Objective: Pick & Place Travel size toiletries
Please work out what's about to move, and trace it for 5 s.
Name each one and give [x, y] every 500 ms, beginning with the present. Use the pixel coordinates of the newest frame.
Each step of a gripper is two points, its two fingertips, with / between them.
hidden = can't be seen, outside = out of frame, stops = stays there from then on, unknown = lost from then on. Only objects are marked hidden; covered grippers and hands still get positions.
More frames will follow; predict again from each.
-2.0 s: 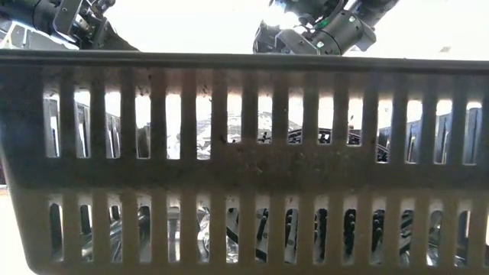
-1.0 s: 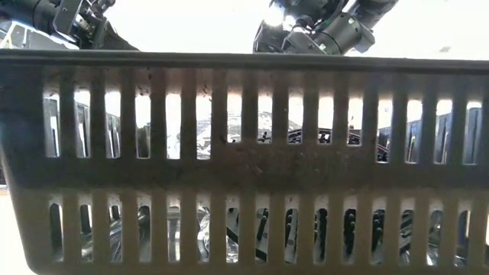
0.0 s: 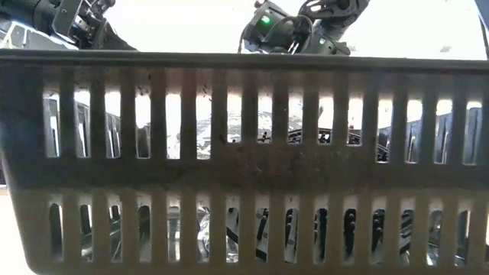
right gripper: [297, 141]/[315, 143] [302, 145]/[319, 147] [304, 156]/[319, 157] [304, 156]/[317, 157] [304, 156]/[314, 157] [313, 147]/[322, 147] [335, 121]/[344, 122] [363, 115]/[373, 116] [401, 138]/[412, 140] [406, 143]/[418, 145] [405, 138]/[426, 140]

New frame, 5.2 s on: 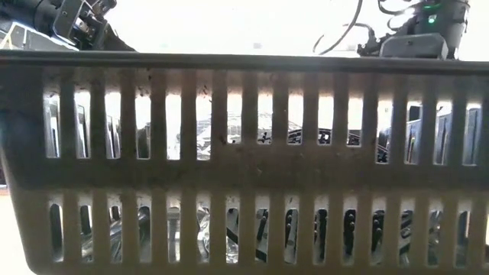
left gripper: [147, 63]/[144, 66] [147, 63]/[144, 66] [147, 63]/[144, 66] [147, 63]/[144, 66] [147, 63]/[144, 66] [146, 64]/[143, 67] [143, 70]/[140, 73] [143, 70]/[140, 73] [145, 66]/[142, 69] [151, 49]/[149, 52] [168, 62]/[164, 66]
right gripper: [404, 136]/[430, 138] [407, 120]/[433, 121] [400, 99]/[422, 101] [319, 77]/[333, 80] [262, 68]/[268, 72] [270, 72]/[275, 75] [295, 88]/[299, 91] [311, 95]/[315, 98] [329, 83]/[334, 86] [340, 71]/[344, 75] [341, 64]/[345, 68]

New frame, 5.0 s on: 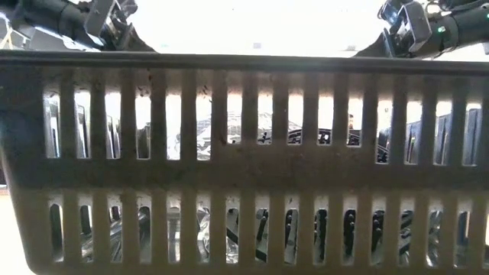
left gripper: [169, 63]/[165, 67] [183, 86]/[176, 90] [177, 101]/[167, 105] [171, 116]/[158, 120] [181, 129]/[162, 133] [190, 147]/[168, 150] [192, 160]/[172, 163] [190, 168]/[174, 170] [188, 168]/[176, 170] [187, 150]/[174, 152] [181, 147]/[167, 149]

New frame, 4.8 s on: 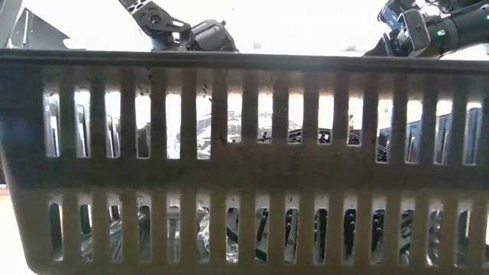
left gripper: [185, 144]/[171, 147] [175, 151]/[160, 152] [172, 152]/[159, 153] [170, 154]/[157, 154] [184, 134]/[172, 137] [191, 127]/[178, 130] [192, 128]/[178, 131] [192, 128]/[178, 131] [193, 127]/[178, 130] [197, 123]/[181, 127] [201, 126]/[184, 129]

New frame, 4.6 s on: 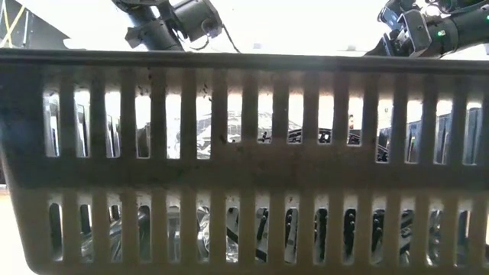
left gripper: [198, 122]/[181, 126] [202, 127]/[184, 130] [206, 132]/[188, 134] [209, 136]/[190, 138] [205, 139]/[186, 140] [202, 148]/[184, 150] [202, 155]/[185, 155] stops

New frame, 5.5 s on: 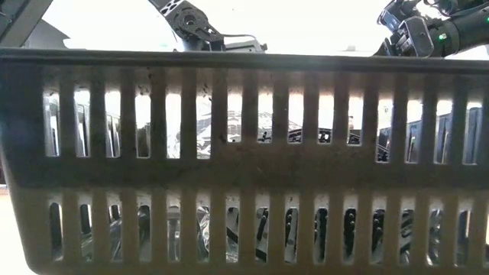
left gripper: [199, 156]/[189, 157] [194, 156]/[184, 156] [188, 146]/[179, 146] [156, 124]/[146, 126] [102, 120]/[91, 123] [50, 134]/[36, 138] [36, 151]/[14, 154] [50, 141]/[18, 145] [77, 112]/[48, 116] [123, 81]/[104, 86] [154, 102]/[138, 105]

